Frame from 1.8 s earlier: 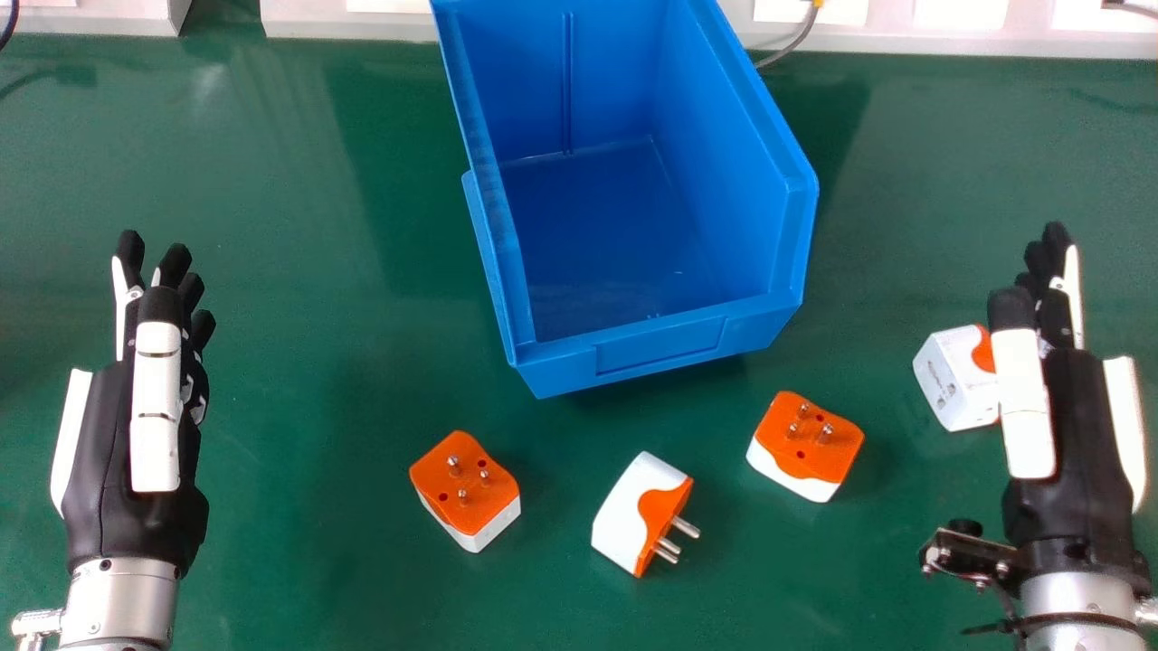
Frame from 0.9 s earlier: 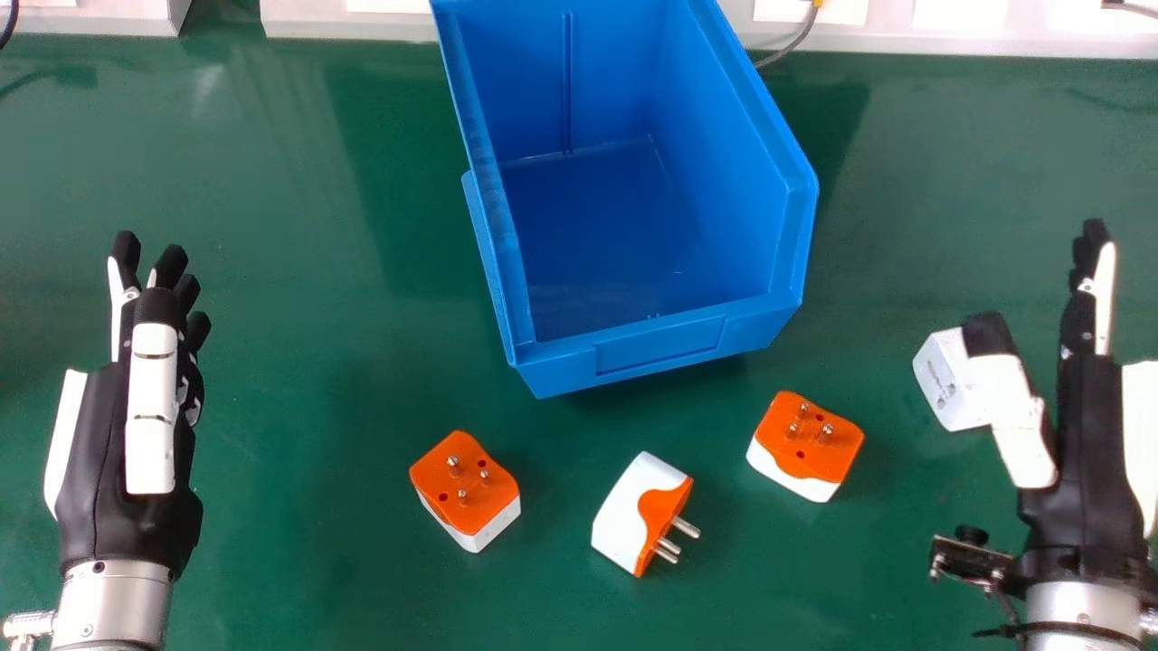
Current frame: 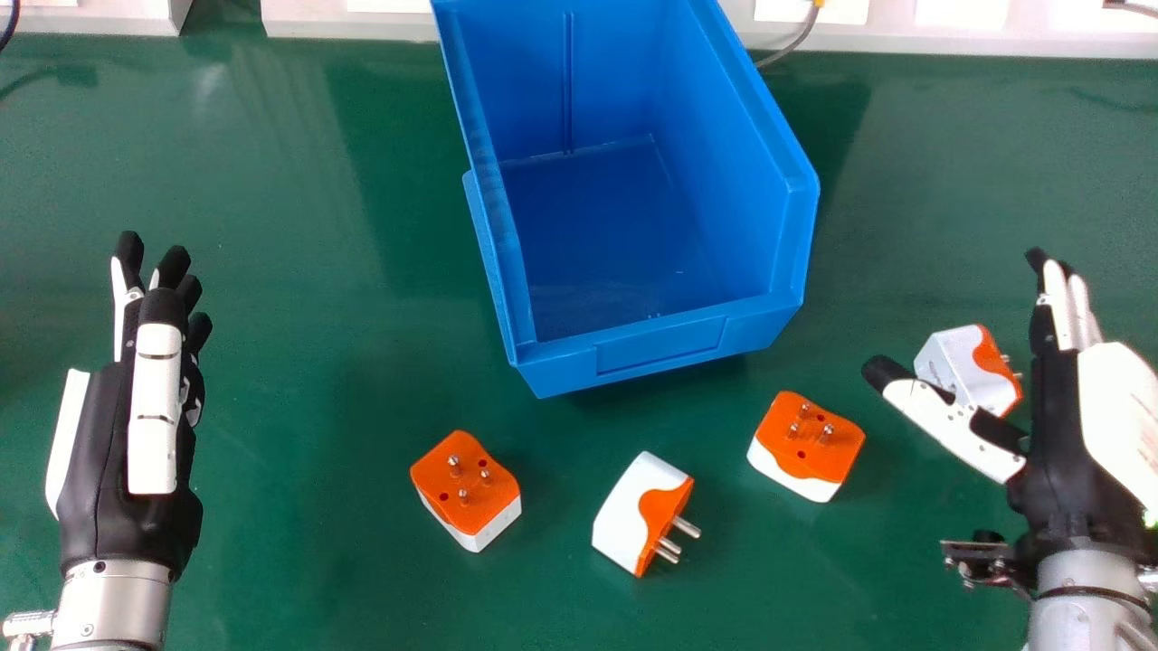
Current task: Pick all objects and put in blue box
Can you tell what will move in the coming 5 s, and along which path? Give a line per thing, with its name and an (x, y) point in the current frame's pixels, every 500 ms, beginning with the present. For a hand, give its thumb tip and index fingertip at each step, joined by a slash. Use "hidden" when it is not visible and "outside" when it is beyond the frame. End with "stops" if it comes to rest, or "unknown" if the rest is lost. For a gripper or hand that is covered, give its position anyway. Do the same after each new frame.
white and orange plug adapter: (966, 376) (966, 376) (966, 376) (966, 376) (963, 374) (956, 376) (953, 377) (961, 382) (973, 366) (968, 315) (847, 329)
right robot hand: (872, 369)/(1033, 255) (888, 418)/(1026, 327) (896, 405)/(1030, 321) (903, 392)/(1033, 315) (908, 412)/(1012, 324) (912, 430)/(988, 336) (913, 429)/(982, 339) (918, 435)/(989, 345) (923, 424)/(1006, 329) (908, 382)/(1006, 268) (793, 403)/(876, 282)

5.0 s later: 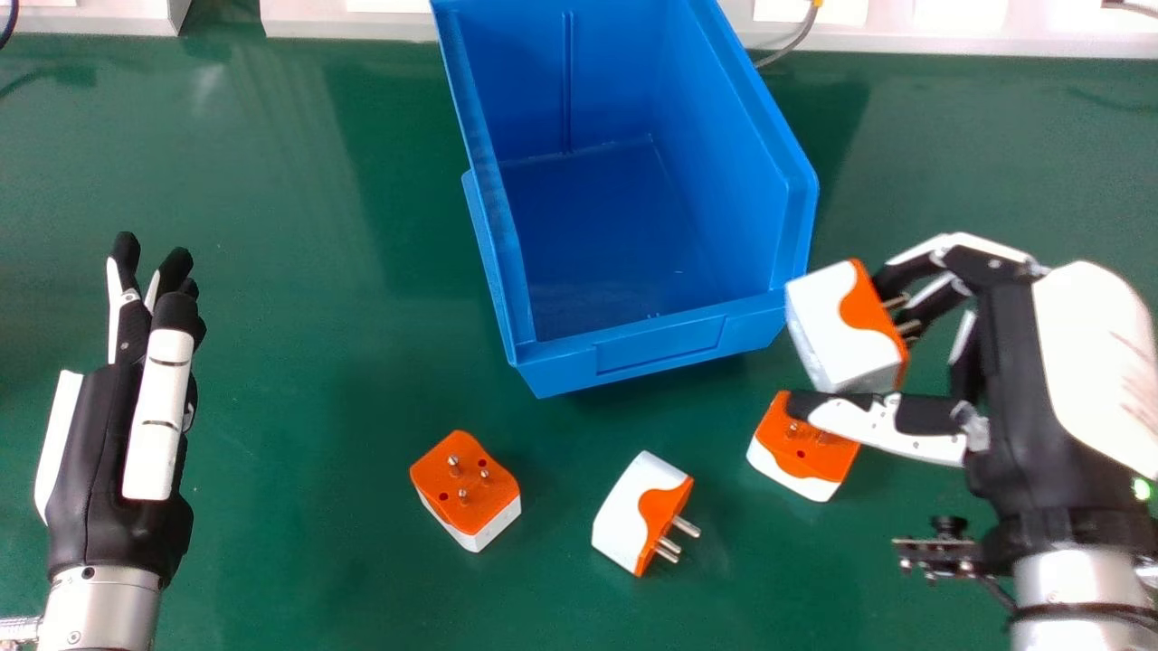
white and orange plug adapter: (847, 329) (728, 216) (645, 102) (600, 85) (581, 110) (555, 143) (539, 164) stops
left robot hand: (176, 298)/(127, 239) (179, 289)/(128, 228) (176, 285)/(127, 225) (182, 284)/(133, 222) (191, 285)/(136, 220) (202, 285)/(140, 218) (208, 287)/(142, 220) (207, 292)/(142, 225) (206, 297)/(141, 230) (197, 301)/(136, 233) (192, 302)/(134, 235)
right robot hand: (793, 403)/(876, 282) (690, 296)/(755, 171) (616, 182)/(672, 59) (582, 161)/(627, 49) (573, 184)/(606, 77) (527, 141)/(592, 32) (546, 171)/(644, 36) (626, 272)/(737, 96) (706, 373)/(831, 156) (728, 472)/(814, 293) (751, 519)/(816, 374)

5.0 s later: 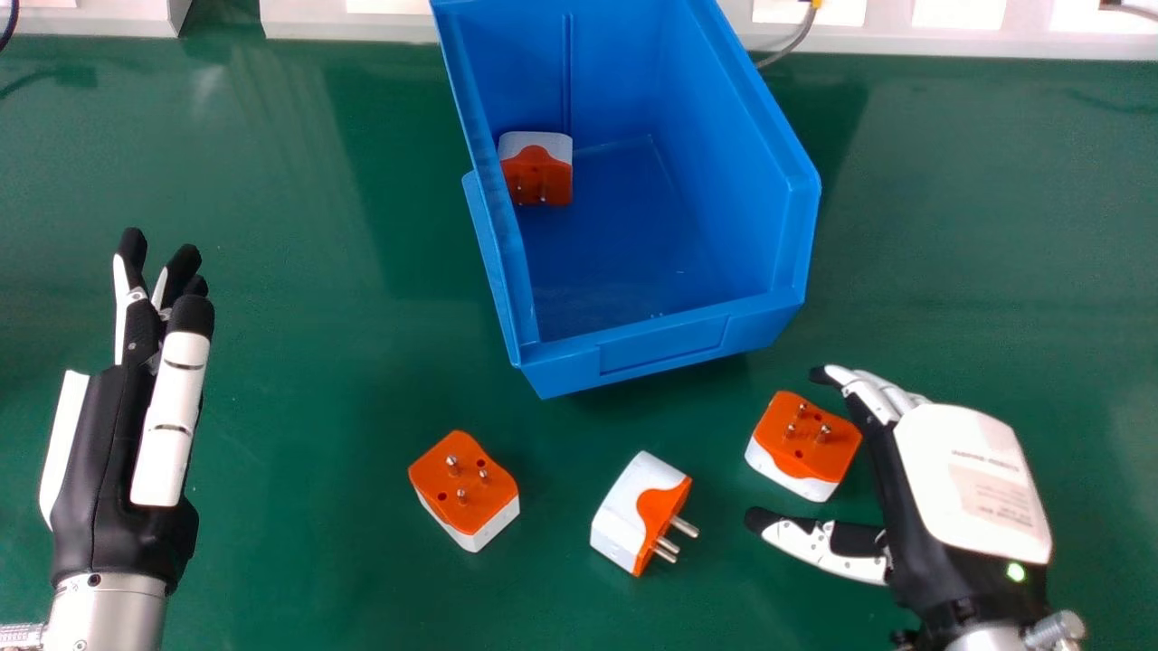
white and orange plug adapter: (805, 445) (805, 445) (802, 445) (797, 441) (781, 437) (752, 385) (703, 276) (643, 192) (583, 109) (620, 165) (592, 204)
left robot hand: (192, 302)/(134, 235) (190, 299)/(132, 232) (191, 297)/(135, 230) (189, 289)/(133, 221) (186, 287)/(132, 219) (187, 285)/(132, 217) (192, 284)/(132, 215) (193, 284)/(132, 214) (194, 284)/(132, 213) (189, 279)/(132, 207) (205, 274)/(138, 200)
right robot hand: (751, 519)/(816, 374) (775, 492)/(833, 374) (760, 485)/(814, 389) (762, 489)/(809, 395) (751, 493)/(796, 392) (724, 448)/(773, 334) (679, 342)/(729, 218) (633, 253)/(669, 134) (588, 165)/(610, 51) (594, 196)/(612, 94) (553, 164)/(609, 24)

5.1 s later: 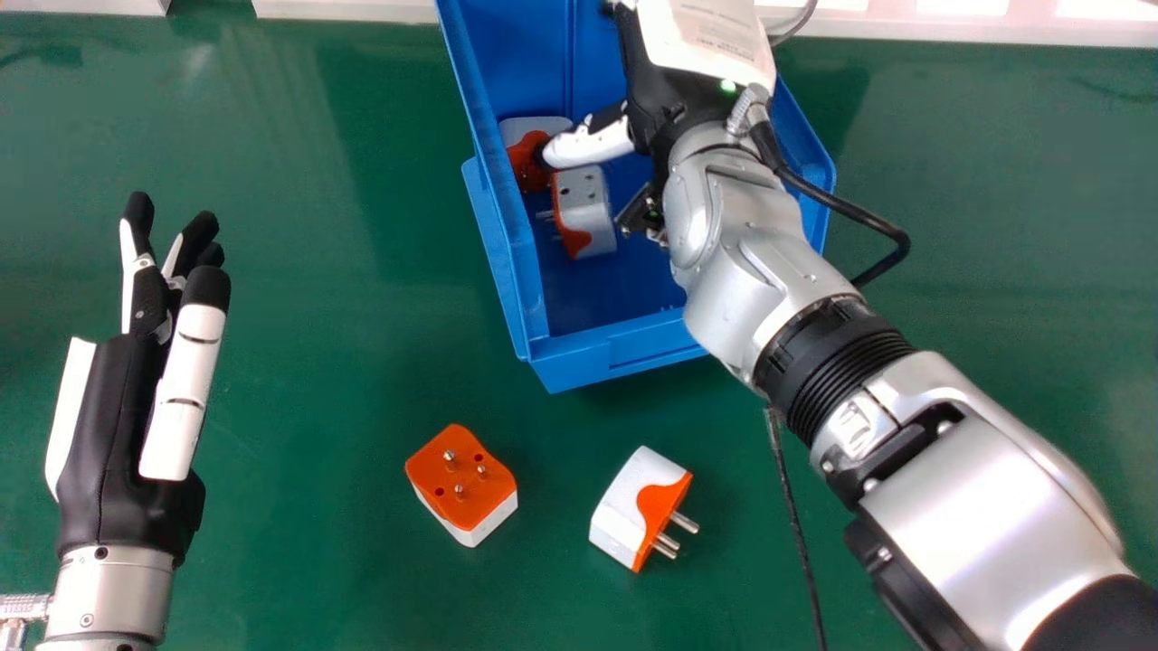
white and orange plug adapter: (642, 514) (642, 514) (642, 514) (642, 514) (642, 514) (642, 514) (642, 514) (639, 518) (639, 508) (641, 494) (644, 486)
left robot hand: (210, 273)/(139, 199) (211, 273)/(142, 203) (210, 291)/(140, 222) (214, 315)/(137, 243) (214, 322)/(138, 253) (218, 313)/(139, 241) (216, 307)/(138, 234) (212, 303)/(135, 229) (207, 301)/(131, 229) stops
right robot hand: (543, 156)/(608, 5) (537, 147)/(594, 28) (606, 338)/(669, 168) (645, 504)/(707, 336) (637, 566)/(687, 422) (622, 559)/(665, 415) (610, 580)/(646, 431) (604, 597)/(632, 449) (599, 575)/(625, 434) (605, 557)/(614, 437) (612, 556)/(612, 445)

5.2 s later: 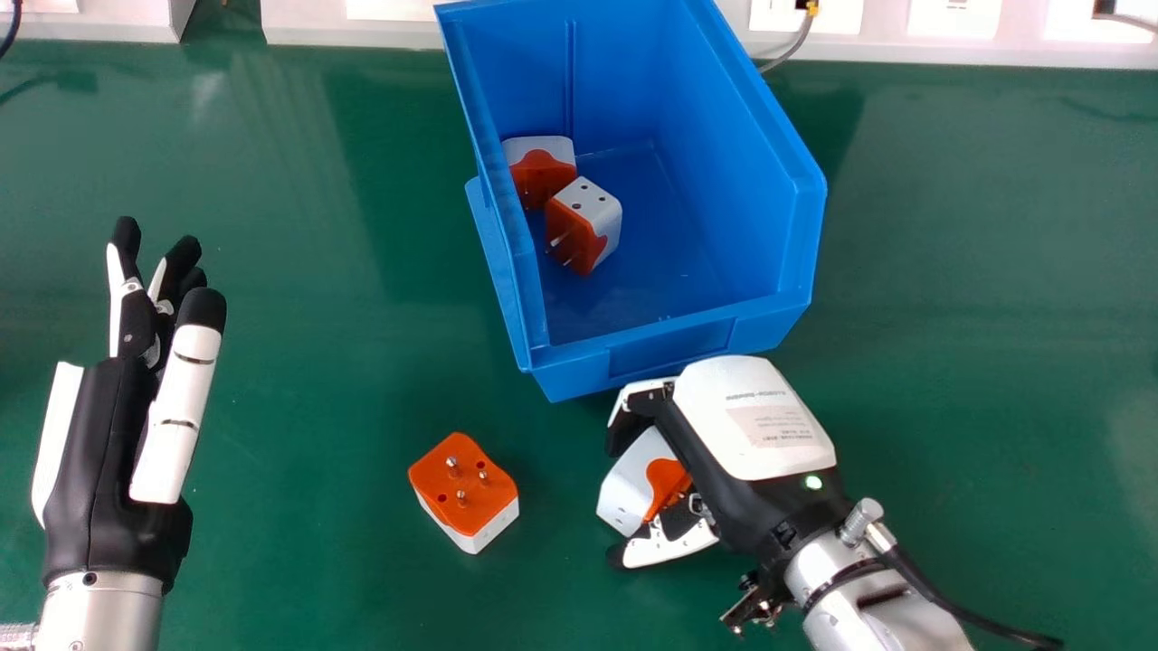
white and orange plug adapter: (581, 222) (581, 222) (580, 220) (582, 214) (584, 210) (575, 204) (570, 201) (572, 202) (572, 205) stops
white and orange plug adapter: (646, 485) (695, 459) (710, 273) (659, 142) (640, 141) (662, 223) (673, 264) stops
left robot hand: (205, 295)/(127, 224) (209, 285)/(129, 212) (216, 280)/(136, 208) (220, 282)/(141, 210) (216, 293)/(136, 222) (217, 292)/(134, 216) (227, 285)/(143, 207) (232, 277)/(150, 202) (231, 277)/(152, 205) (229, 299)/(149, 226) (227, 316)/(147, 240)
right robot hand: (613, 557)/(615, 445) (654, 543)/(663, 410) (659, 363)/(675, 219) (618, 227)/(628, 94) (621, 214)/(613, 99) (592, 223)/(590, 48) (558, 208)/(572, 0) (573, 193)/(612, 0) (601, 248)/(663, 44) (614, 531)/(637, 257) (575, 623)/(543, 424)

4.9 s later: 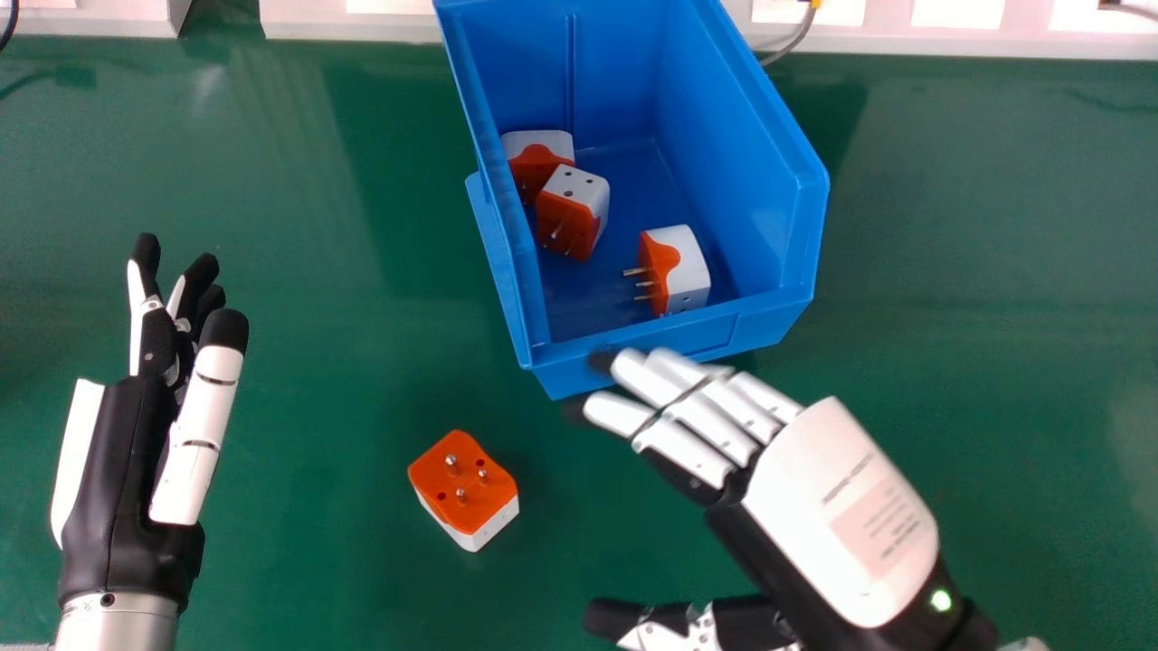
white and orange plug adapter: (465, 490) (465, 490) (465, 490) (461, 490) (461, 490) (445, 477) (436, 468) (443, 477) (474, 503) (524, 504) (620, 382)
left robot hand: (226, 316)/(147, 240) (228, 313)/(148, 237) (228, 306)/(147, 230) (219, 306)/(141, 231) (212, 302)/(132, 226) (215, 297)/(137, 217) (219, 294)/(141, 216) (222, 289)/(145, 210) (225, 286)/(147, 207) stops
right robot hand: (593, 617)/(570, 411) (501, 647)/(434, 479) (441, 638)/(346, 452) (461, 608)/(362, 409) (474, 609)/(389, 425) (454, 590)/(374, 421) (441, 575)/(372, 430) (443, 573)/(388, 449) (465, 596)/(422, 472) (506, 601)/(469, 463) (583, 484)/(560, 335)

